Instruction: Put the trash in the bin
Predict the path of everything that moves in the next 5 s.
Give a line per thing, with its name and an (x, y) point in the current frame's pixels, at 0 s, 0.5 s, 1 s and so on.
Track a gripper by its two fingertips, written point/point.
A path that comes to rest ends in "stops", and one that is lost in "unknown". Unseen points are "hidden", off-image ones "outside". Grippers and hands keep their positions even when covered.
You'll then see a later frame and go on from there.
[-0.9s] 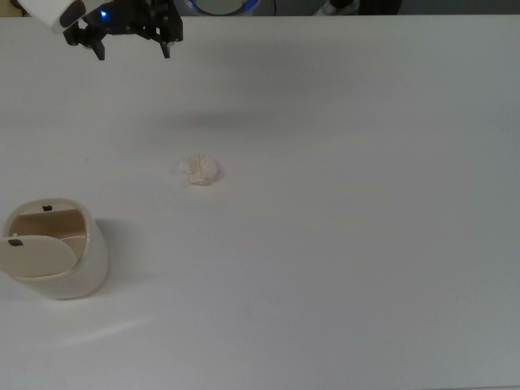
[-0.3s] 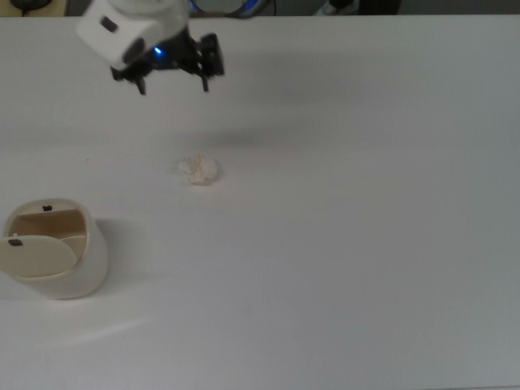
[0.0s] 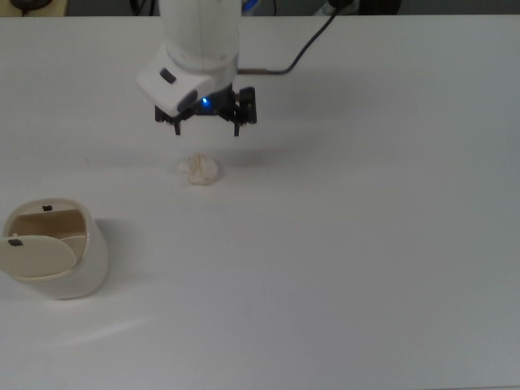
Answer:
crumpled white paper ball: (199, 170) (199, 170) (199, 170) (200, 169) (180, 177) (110, 175) (62, 197) (49, 222) hidden hidden hidden
gripper: (180, 130)/(233, 131) (178, 159)/(226, 162) (177, 159)/(222, 161) (187, 162)/(219, 164) (183, 172)/(196, 173) (105, 170)/(120, 175) (68, 190)/(82, 197) (55, 217)/(67, 225) (34, 205)/(71, 229) (77, 117)/(133, 135) (91, 51)/(154, 58)

